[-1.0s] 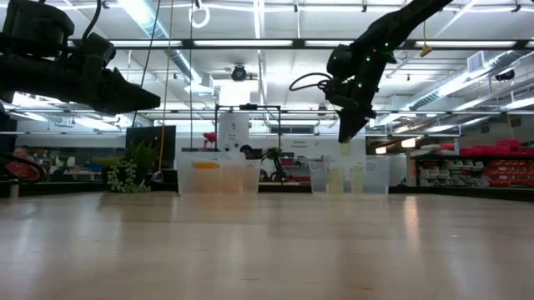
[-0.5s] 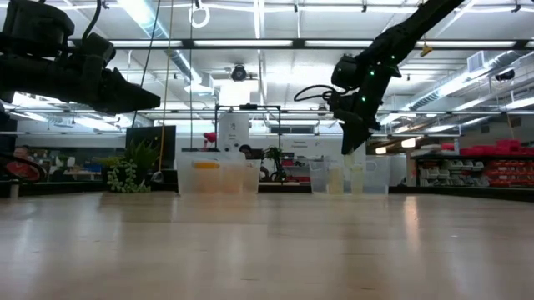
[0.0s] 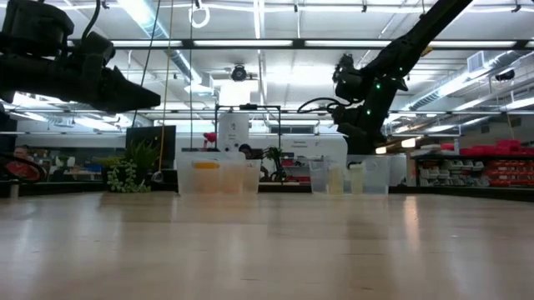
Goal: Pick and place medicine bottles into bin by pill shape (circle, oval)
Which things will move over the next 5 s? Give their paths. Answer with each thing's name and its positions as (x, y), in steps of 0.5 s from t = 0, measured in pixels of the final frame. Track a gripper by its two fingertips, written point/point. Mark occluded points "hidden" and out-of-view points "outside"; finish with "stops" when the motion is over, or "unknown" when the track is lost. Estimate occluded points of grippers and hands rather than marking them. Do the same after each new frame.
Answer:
robot's left gripper: (160, 104)/(160, 100) (160, 101)/(160, 97) (160, 99)/(160, 95) (161, 97)/(161, 93) stops
robot's right gripper: (347, 167)/(352, 167) (342, 169)/(347, 169) (340, 168)/(345, 169) (339, 168)/(344, 168) (341, 168)/(346, 168) (342, 175)/(347, 174) (343, 175)/(349, 174) (341, 171)/(348, 171) (337, 151)/(343, 151) (342, 80)/(347, 84) (369, 57)/(368, 67)

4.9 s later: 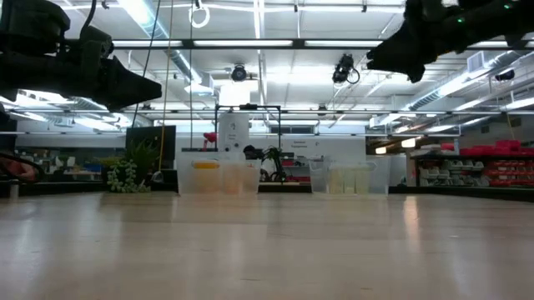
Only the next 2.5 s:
robot's right gripper: (365, 58)/(365, 67) (408, 68)/(401, 77) (422, 71)/(419, 75) (420, 81)/(417, 84) stops

